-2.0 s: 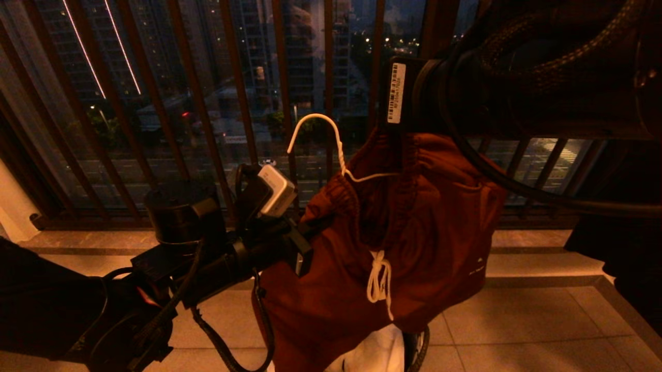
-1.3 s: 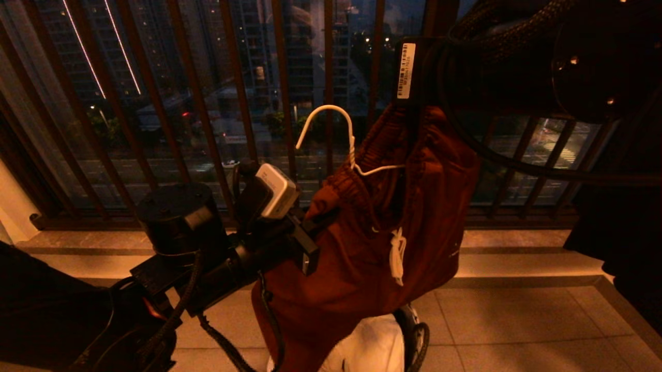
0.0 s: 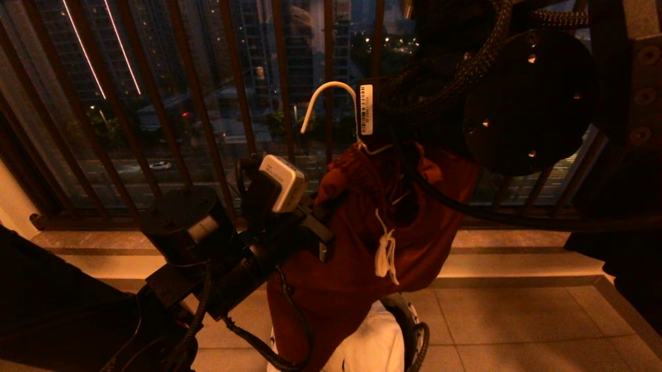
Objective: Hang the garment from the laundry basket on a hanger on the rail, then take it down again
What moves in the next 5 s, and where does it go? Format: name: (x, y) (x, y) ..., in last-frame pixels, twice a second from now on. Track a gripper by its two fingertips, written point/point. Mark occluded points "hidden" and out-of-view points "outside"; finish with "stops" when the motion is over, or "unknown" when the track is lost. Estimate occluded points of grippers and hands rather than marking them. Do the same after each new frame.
white wire hanger: (373, 163) (374, 159) (375, 154) (376, 152) (375, 148) (375, 147) (375, 145) (376, 142) (376, 142) (375, 137) (374, 131)
dark red drawstring shorts: (364, 234) (368, 229) (372, 224) (378, 226) (378, 224) (379, 222) (380, 222) (383, 217) (383, 215) (384, 211) (385, 208)
robot's left gripper: (343, 185)/(348, 188) (343, 183)/(348, 186) (348, 181)/(353, 184) (348, 181)/(353, 184) (348, 175)/(353, 178) (349, 174)/(354, 177) (349, 172)/(354, 175) (347, 167)/(352, 170) (347, 167)/(352, 170) (346, 165)/(351, 168) (343, 157)/(348, 161)
robot's right gripper: (388, 104)/(390, 104) (393, 97)/(395, 97) (387, 92)/(389, 92) (393, 81)/(395, 82) (391, 84)/(393, 84) (386, 87)/(388, 87) (365, 88)/(407, 89) (357, 90)/(430, 90) (380, 86)/(471, 85) (455, 93)/(478, 91) (516, 83)/(518, 83)

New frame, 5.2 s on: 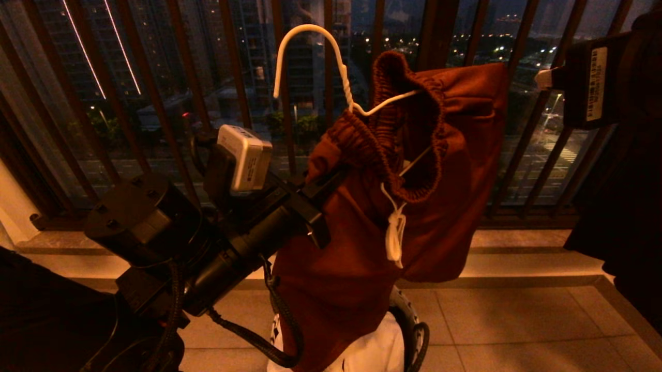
white wire hanger: (373, 128) (378, 134) (389, 165) (392, 178) (396, 191) (408, 204) (414, 209) (419, 209) (424, 209) (425, 201) (422, 200)
dark red drawstring shorts: (386, 207) (393, 218) (408, 250) (408, 259) (408, 267) (415, 281) (420, 288) (426, 290) (432, 291) (436, 287) (445, 293)
robot's left gripper: (342, 158)/(347, 161) (347, 168)/(352, 172) (353, 194)/(358, 198) (356, 210)/(360, 214) (360, 219)/(364, 223) (369, 230)/(373, 235) (374, 239)/(378, 244) (376, 239)/(380, 245) (379, 240)/(383, 246) (380, 236)/(385, 243) (381, 226)/(385, 233)
robot's right gripper: (539, 80)/(541, 80) (573, 96)/(575, 95) (595, 131)/(596, 130) (578, 128)/(579, 126) (560, 134)/(562, 126) (539, 172)/(544, 109) (512, 204)/(507, 121) (499, 224)/(487, 134) (494, 230)/(479, 138) (489, 226)/(475, 144) (487, 191)/(485, 175)

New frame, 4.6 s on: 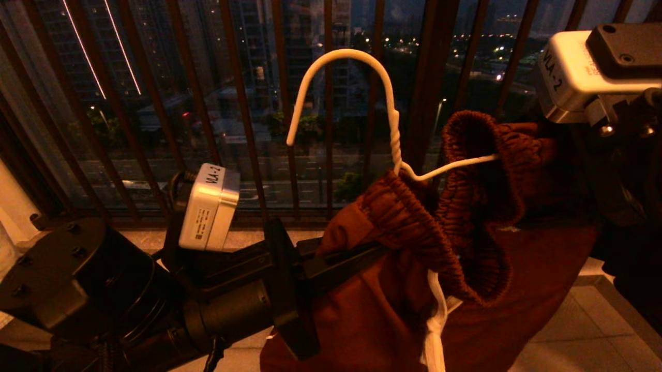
white wire hanger: (425, 199) (422, 201) (424, 203) (424, 203) (425, 192) (429, 184) (434, 180) (438, 175) (440, 165) (440, 151) (440, 137)
dark red drawstring shorts: (437, 286) (447, 295) (451, 299) (453, 300) (454, 295) (461, 291) (472, 290) (483, 290) (486, 281) (486, 269) (485, 257)
robot's left gripper: (381, 233)/(386, 240) (379, 225)/(384, 231) (371, 219)/(376, 225) (366, 222)/(371, 228) (366, 220)/(371, 227) (353, 202)/(386, 248) (331, 185)/(376, 245) (310, 160)/(357, 217) (300, 148)/(350, 206) (307, 148)/(326, 168) (303, 147)/(305, 148)
robot's right gripper: (488, 218)/(477, 149) (490, 191)/(487, 174) (500, 191)/(497, 173) (503, 190)/(500, 172) (504, 190)/(501, 173) (506, 190)/(503, 172) (513, 187)/(510, 170) (528, 188)/(526, 174) (530, 187)/(527, 174) (525, 184)/(523, 171) (518, 168)/(519, 157)

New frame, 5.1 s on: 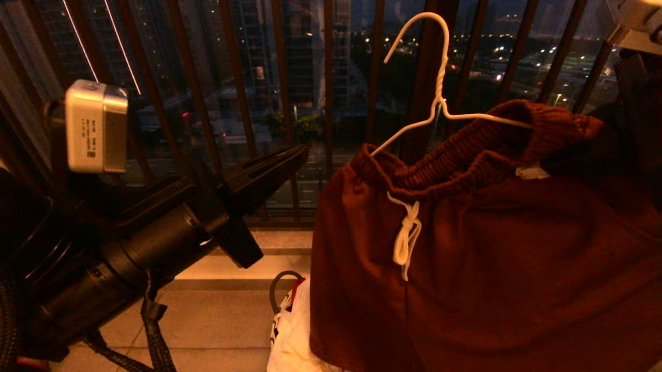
white wire hanger: (440, 135) (457, 118) (453, 133) (447, 163) (442, 198) (439, 212) (439, 218) (441, 229) (445, 241) (456, 249) (475, 259)
dark red drawstring shorts: (485, 255) (494, 242) (486, 257) (478, 284) (472, 314) (467, 327) (471, 330) (469, 335) (464, 340) (471, 346) (481, 351)
robot's left gripper: (299, 147)/(301, 148) (254, 149)/(256, 149) (249, 166)/(251, 167) (238, 210)/(240, 211) (215, 219)/(217, 220) (220, 231)/(222, 232) (219, 241)/(220, 243) (217, 239)/(219, 241) (211, 238)/(212, 239) (220, 249)/(221, 251) (232, 279)/(233, 281)
robot's right gripper: (517, 163)/(518, 152) (530, 153)/(532, 143) (530, 178)/(530, 167) (543, 222)/(537, 208) (544, 255)/(537, 239) (541, 261)/(534, 245) (541, 266)/(533, 249) (542, 265)/(535, 249) (546, 262)/(541, 252) (557, 271)/(552, 259) (595, 291)/(588, 277)

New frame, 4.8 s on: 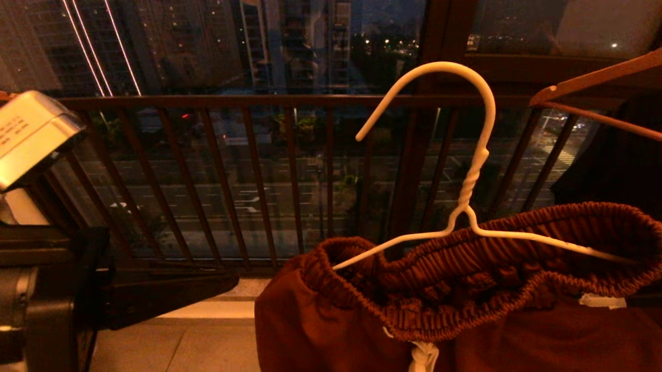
white wire hanger: (465, 255) (490, 266) (514, 276) (522, 278) (526, 279) (519, 291) (507, 295) (495, 293) (471, 273) (441, 221) (417, 172)
dark red drawstring shorts: (476, 349) (488, 354) (500, 359) (504, 360) (507, 361) (503, 365) (499, 367) (492, 366) (475, 356) (457, 330) (448, 295)
robot's left gripper: (233, 272)/(234, 274) (222, 280)/(223, 282) (217, 282)/(218, 285) (219, 286)/(220, 288) (225, 267)/(226, 269) (221, 265)/(221, 268) (224, 269)/(225, 271) (224, 268)/(224, 271) (220, 266)/(220, 269) (217, 263)/(217, 266) (204, 265)/(204, 268)
robot's right gripper: (574, 280)/(568, 267) (617, 299)/(609, 285) (630, 305)/(622, 290) (638, 306)/(630, 291) (642, 308)/(633, 293) (632, 315)/(624, 299) (619, 316)/(611, 301) (608, 313)/(601, 299) (593, 317)/(585, 302) (541, 243)/(537, 232) (507, 212)/(505, 203)

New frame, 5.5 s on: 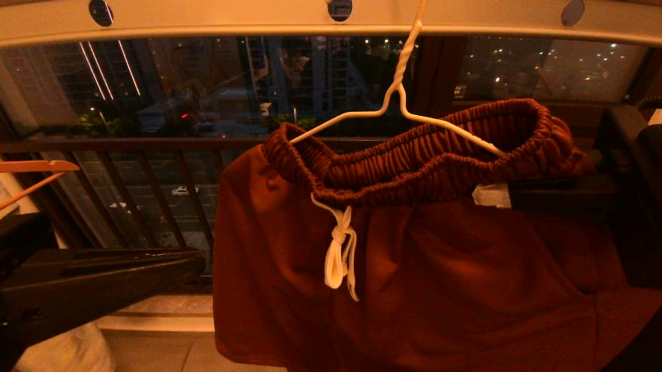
white wire hanger: (394, 130) (389, 128) (385, 126) (378, 125) (372, 122) (372, 115) (369, 115) (360, 111) (346, 130) (337, 139) (332, 145)
dark red drawstring shorts: (427, 256) (426, 254) (425, 252) (423, 251) (420, 250) (411, 245) (416, 247) (402, 241) (394, 253) (381, 261) (372, 266)
robot's left gripper: (197, 254)/(197, 257) (189, 251)/(189, 254) (187, 247)/(187, 250) (181, 246)/(180, 249) (169, 241)/(168, 244) (162, 238)/(161, 241) (158, 238)/(157, 241) (148, 235)/(147, 238) (139, 230)/(137, 233) stops
robot's right gripper: (474, 181)/(475, 174) (463, 178)/(465, 171) (454, 177)/(457, 171) (444, 169)/(447, 163) (428, 174)/(431, 168) (430, 157)/(434, 152) (421, 164)/(426, 159) (409, 160)/(414, 155) (394, 175)/(398, 170) (384, 188)/(400, 168) (378, 221)/(414, 174)

